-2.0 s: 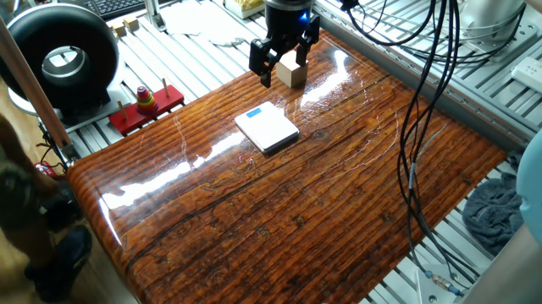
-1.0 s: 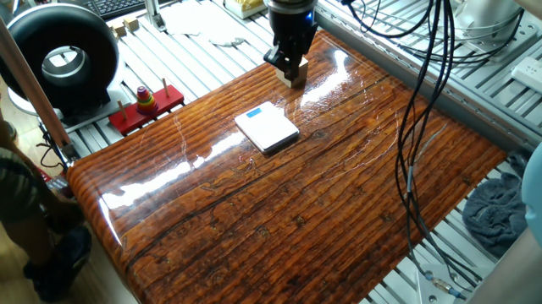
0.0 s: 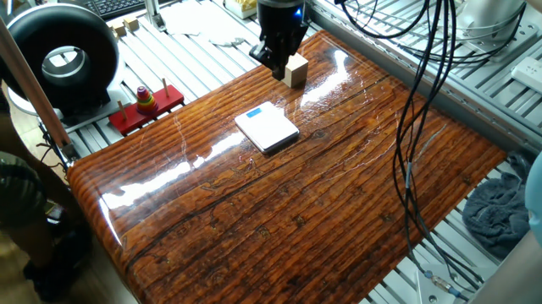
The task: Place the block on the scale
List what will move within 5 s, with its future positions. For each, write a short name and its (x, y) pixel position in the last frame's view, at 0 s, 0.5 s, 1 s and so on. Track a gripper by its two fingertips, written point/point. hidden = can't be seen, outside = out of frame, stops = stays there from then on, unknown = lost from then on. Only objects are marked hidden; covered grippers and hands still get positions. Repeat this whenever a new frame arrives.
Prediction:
gripper: (279, 78)/(279, 77) (279, 69)/(280, 69) (288, 66)/(289, 66) (293, 63)/(293, 63) (294, 60)/(294, 60) (300, 59)/(301, 58) (315, 49)/(315, 49) (319, 40)/(320, 39) (312, 41)/(316, 38) (302, 38)/(308, 34) (294, 40)/(302, 35)

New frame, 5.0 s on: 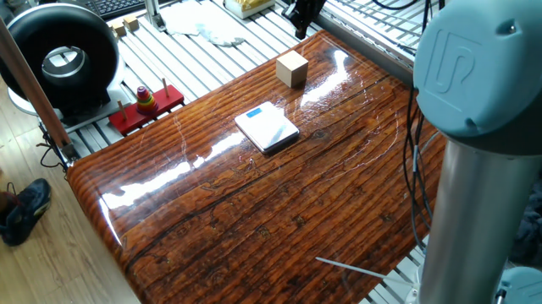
gripper: (294, 40)/(302, 35) (293, 42)/(300, 37) (296, 42)/(303, 38) (298, 43)/(305, 38) (296, 40)/(303, 36) (295, 32)/(301, 28) (292, 25)/(300, 20) (283, 28)/(295, 23) (283, 34)/(296, 28) (284, 39)/(296, 33) (284, 40)/(295, 34)

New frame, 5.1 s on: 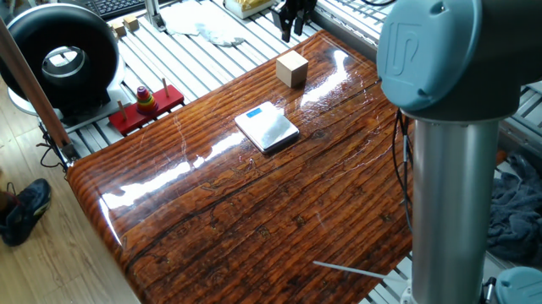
gripper: (285, 40)/(296, 34) (291, 40)/(301, 34) (286, 42)/(301, 35) (277, 46)/(296, 38) (279, 54)/(297, 45) (284, 59)/(301, 48) (283, 61)/(300, 48) (278, 61)/(295, 50) (277, 61)/(295, 51) stops

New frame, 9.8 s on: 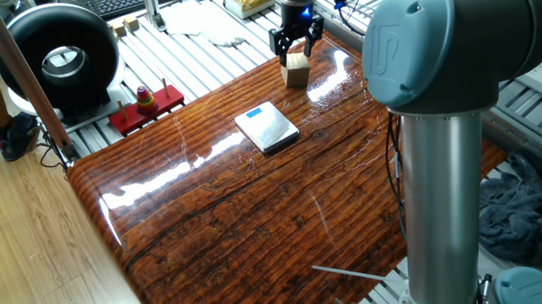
gripper: (284, 64)/(306, 57) (284, 63)/(306, 56) (282, 62)/(306, 55) (282, 64)/(305, 58) (285, 66)/(308, 59) (286, 65)/(309, 59) (285, 66)/(305, 55) (289, 64)/(301, 48) (293, 67)/(300, 49) (295, 72)/(300, 54) (298, 71)/(303, 54)

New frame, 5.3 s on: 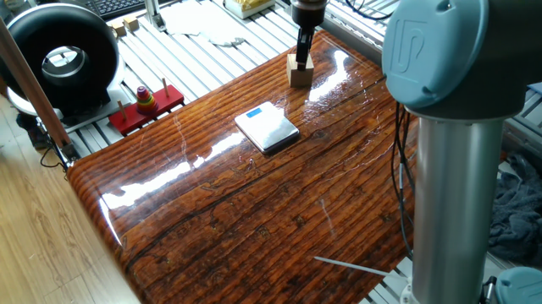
wooden block: (300, 70) (300, 70) (300, 70) (300, 70) (299, 70) (299, 69) (300, 64) (296, 63) (288, 67) (285, 71) (283, 73)
gripper: (300, 69)/(305, 53) (301, 69)/(306, 52) (301, 70)/(306, 52) (300, 72)/(304, 55) (297, 75)/(300, 60) (298, 72)/(300, 65) (300, 62)/(301, 61) (292, 60)/(294, 59) (285, 66)/(287, 65) (283, 69)/(284, 69) (281, 72)/(282, 72)

